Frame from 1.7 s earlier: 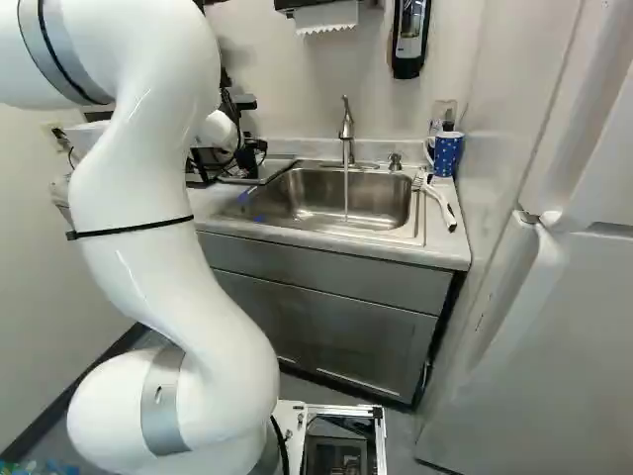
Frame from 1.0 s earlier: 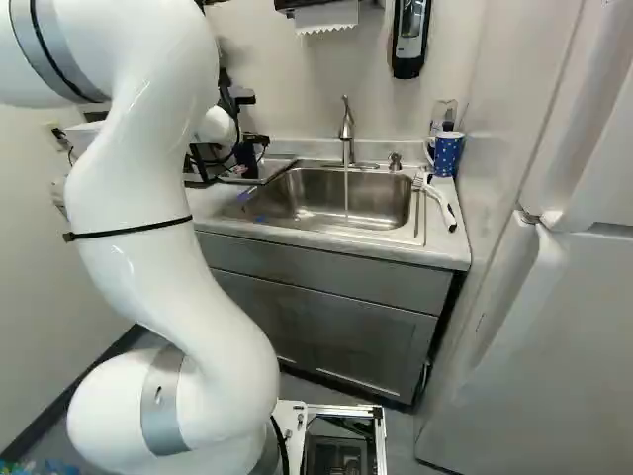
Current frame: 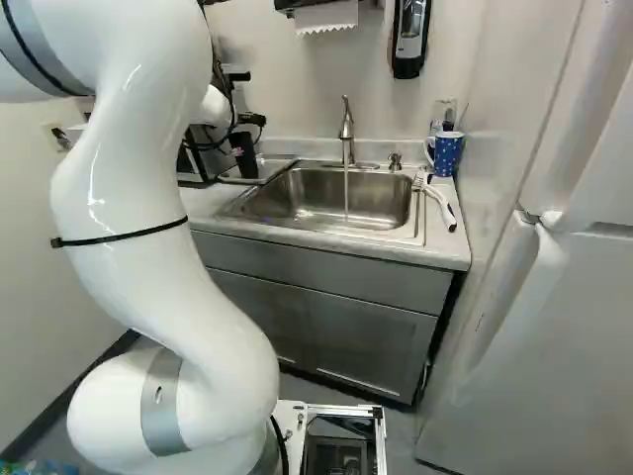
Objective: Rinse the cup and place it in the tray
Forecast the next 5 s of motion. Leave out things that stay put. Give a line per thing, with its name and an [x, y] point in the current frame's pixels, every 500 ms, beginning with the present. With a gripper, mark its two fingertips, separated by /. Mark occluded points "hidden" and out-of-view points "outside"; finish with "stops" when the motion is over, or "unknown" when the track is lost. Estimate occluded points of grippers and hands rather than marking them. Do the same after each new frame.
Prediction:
black two-finger gripper: [224, 128]/[262, 124] [227, 112]/[268, 111] [233, 102]/[277, 102] [245, 98]/[291, 98] [257, 94]/[304, 95] [270, 89]/[318, 90] [284, 80]/[332, 82] [292, 75]/[339, 77] [296, 72]/[343, 74] [301, 68]/[346, 70] [302, 68]/[347, 70]

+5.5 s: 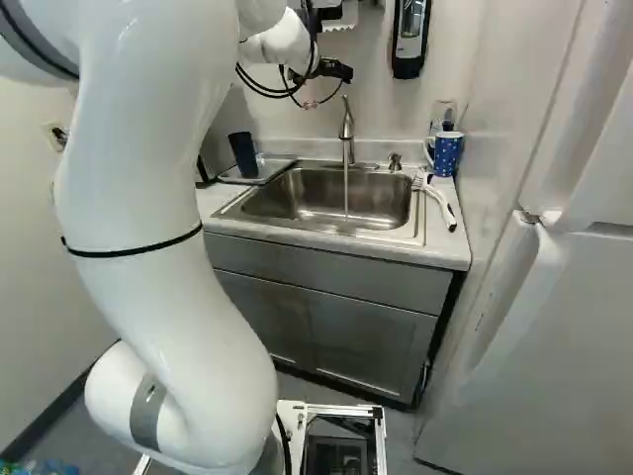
black two-finger gripper: [303, 75]/[348, 77] [304, 75]/[348, 77] [304, 78]/[348, 80] [305, 82]/[348, 84] [305, 88]/[347, 89] [305, 91]/[347, 92] [305, 93]/[347, 93] [305, 94]/[346, 94] [304, 96]/[346, 96] stops

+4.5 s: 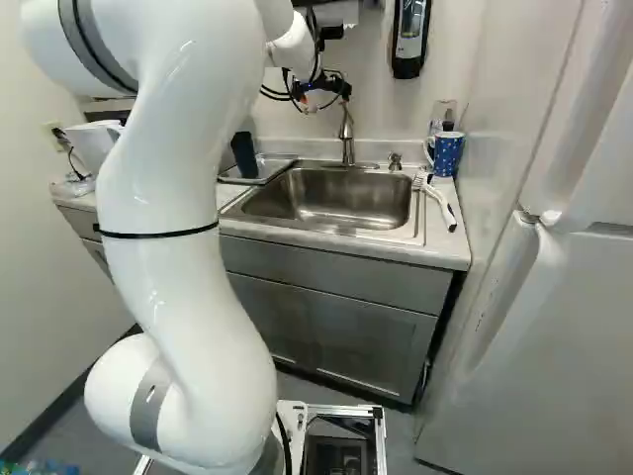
black two-finger gripper: [304, 100]/[345, 100] [302, 99]/[344, 99] [294, 96]/[338, 96] [287, 100]/[333, 100] [282, 108]/[330, 109] [277, 116]/[327, 118] [277, 121]/[329, 124] [280, 125]/[336, 129] [283, 128]/[343, 133] stops

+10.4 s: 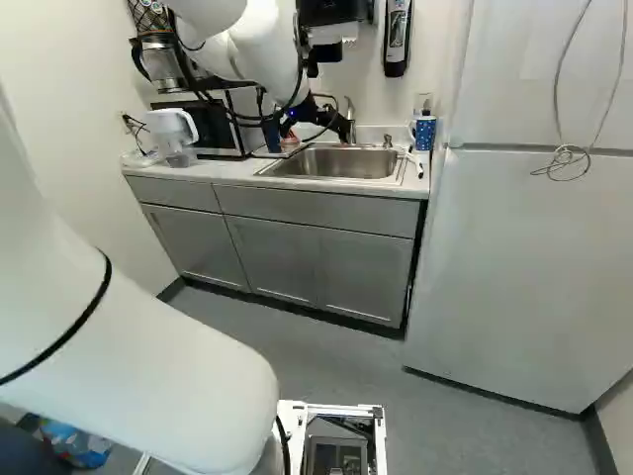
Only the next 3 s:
black two-finger gripper: [288, 139]/[345, 143] [289, 153]/[341, 156] [285, 170]/[335, 173] [278, 188]/[328, 191] [271, 204]/[322, 207] [264, 216]/[317, 220] [261, 223]/[314, 227]

